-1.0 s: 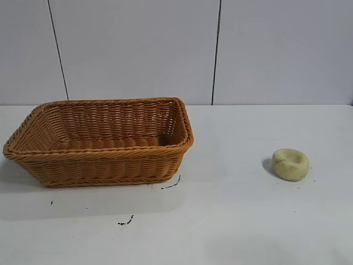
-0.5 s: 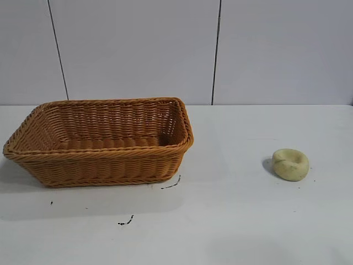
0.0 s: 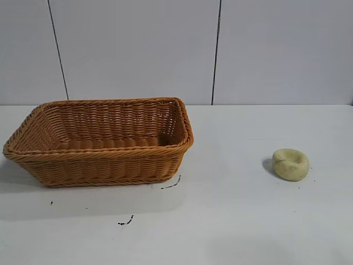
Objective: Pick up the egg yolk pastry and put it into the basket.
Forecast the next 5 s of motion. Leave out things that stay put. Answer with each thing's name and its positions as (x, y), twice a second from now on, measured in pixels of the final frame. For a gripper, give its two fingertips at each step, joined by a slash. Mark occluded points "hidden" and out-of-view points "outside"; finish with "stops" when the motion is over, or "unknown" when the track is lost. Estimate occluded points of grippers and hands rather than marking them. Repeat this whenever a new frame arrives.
pale yellow egg yolk pastry: (291, 165) (291, 165) (291, 165) (291, 165) (291, 165) (291, 165) (291, 165) (292, 162) (293, 156) (277, 84) (183, 65)
robot's right gripper: outside outside outside outside (297, 122)/(336, 124) (276, 156)/(310, 157) (272, 166)/(305, 167) (277, 168)/(304, 170) (289, 166)/(294, 167) (286, 89)/(291, 90) (182, 60)/(186, 60)

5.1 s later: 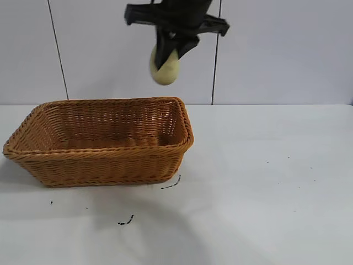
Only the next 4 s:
pale yellow egg yolk pastry: (164, 65) (122, 126) (119, 144) stops
robot's right gripper: (164, 68)/(168, 68) (116, 128)/(120, 128) (103, 124)/(134, 120) (182, 82)/(211, 80) (275, 87)/(307, 87) (291, 65)/(325, 65) outside outside outside

